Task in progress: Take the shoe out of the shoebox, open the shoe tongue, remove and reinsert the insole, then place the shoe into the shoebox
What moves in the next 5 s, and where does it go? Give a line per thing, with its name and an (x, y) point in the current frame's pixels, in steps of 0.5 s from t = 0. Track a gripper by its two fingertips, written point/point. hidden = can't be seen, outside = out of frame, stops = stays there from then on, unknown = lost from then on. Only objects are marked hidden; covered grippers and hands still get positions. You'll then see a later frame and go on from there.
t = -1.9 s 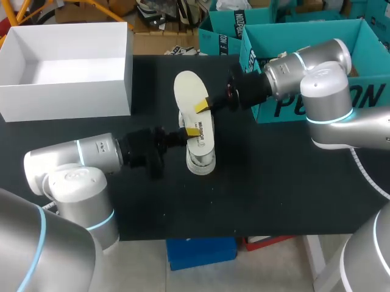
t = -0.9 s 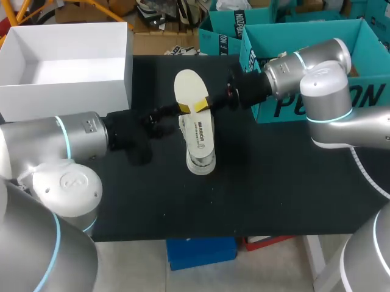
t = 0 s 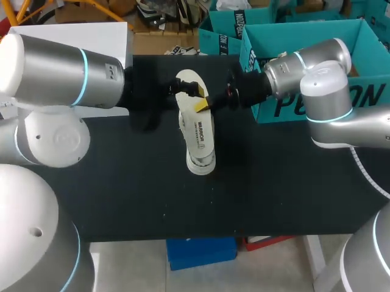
robot's left gripper: (203, 94)/(180, 105) (210, 97)/(182, 105) (212, 99)/(180, 105) (216, 98)/(182, 107) (217, 106)/(183, 115) (217, 116)/(183, 124) (213, 106)/(179, 114) (209, 86)/(176, 93) (203, 65)/(171, 73) (199, 56)/(168, 64) (200, 58)/(169, 66)

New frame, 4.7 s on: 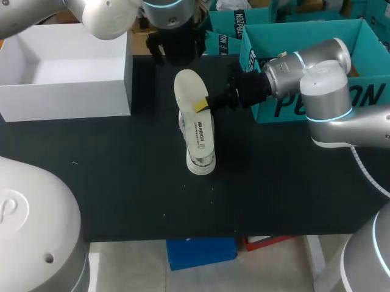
robot's left gripper: (199, 55)/(168, 63) (202, 67)/(171, 74) (208, 85)/(176, 93) (216, 110)/(182, 118) (218, 129)/(185, 137) (218, 122)/(185, 133) (201, 106)/(174, 124) (181, 106)/(158, 126) (171, 100)/(157, 122) (171, 97)/(165, 120) (169, 99)/(168, 121)

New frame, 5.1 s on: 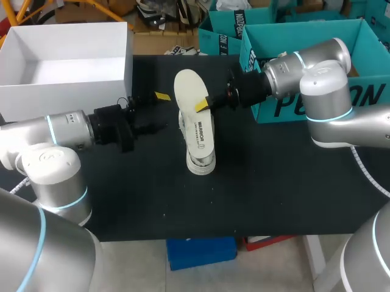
white insole: (194, 111) (194, 111) (194, 111) (194, 111) (194, 112) (194, 114) (193, 121) (189, 139) (187, 150) (186, 157) (185, 164)
robot's left gripper: (170, 100)/(168, 122) (173, 98)/(174, 120) (180, 100)/(181, 118) (187, 103)/(188, 113) (190, 105)/(190, 112) (191, 108)/(191, 109) (191, 116)/(191, 117) (186, 132)/(186, 133) (181, 150)/(180, 152) (181, 158)/(181, 159) (184, 156)/(184, 157)
robot's right gripper: (194, 110)/(194, 111) (194, 110)/(194, 111) (194, 110)/(194, 111) (194, 110)/(194, 111) (194, 110)/(194, 111) (195, 108)/(196, 111) (205, 105)/(214, 118) (224, 112)/(237, 126) (240, 120)/(258, 135) (249, 127)/(269, 142) (255, 130)/(276, 146)

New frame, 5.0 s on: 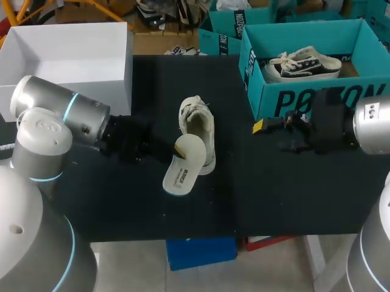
white insole: (185, 164) (189, 160) (192, 155) (194, 152) (196, 149) (198, 147) (198, 148) (199, 150) (202, 148) (201, 145) (200, 143)
robot's left gripper: (184, 156)/(184, 157) (187, 151)/(186, 152) (191, 149)/(191, 150) (193, 145)/(192, 146) (195, 141)/(194, 142) (198, 138)/(197, 139) (200, 136)/(196, 141) (198, 144)/(194, 148) (197, 145)/(196, 145) (195, 143)/(195, 144) (194, 140)/(194, 141)

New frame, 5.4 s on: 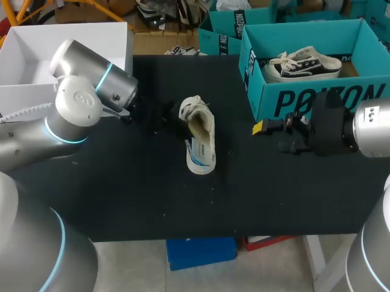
robot's left gripper: (195, 137)/(194, 137) (201, 131)/(194, 140) (200, 143)/(194, 150) (197, 149)/(196, 149) (196, 143)/(195, 144) (196, 139)/(196, 140) (202, 133)/(193, 141) (191, 139)/(190, 139) (189, 147)/(189, 147) (191, 154)/(191, 154) (194, 148)/(194, 148)

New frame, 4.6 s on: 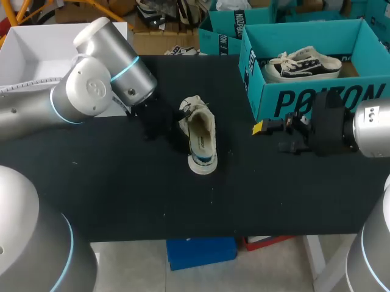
robot's left gripper: (192, 154)/(192, 154) (193, 147)/(193, 147) (192, 146)/(192, 146) (195, 153)/(195, 153) (197, 146)/(197, 146) (199, 139)/(199, 139) (201, 151)/(201, 151) (202, 155)/(202, 155) (203, 161)/(203, 161) (203, 157)/(203, 157) (196, 140)/(196, 140)

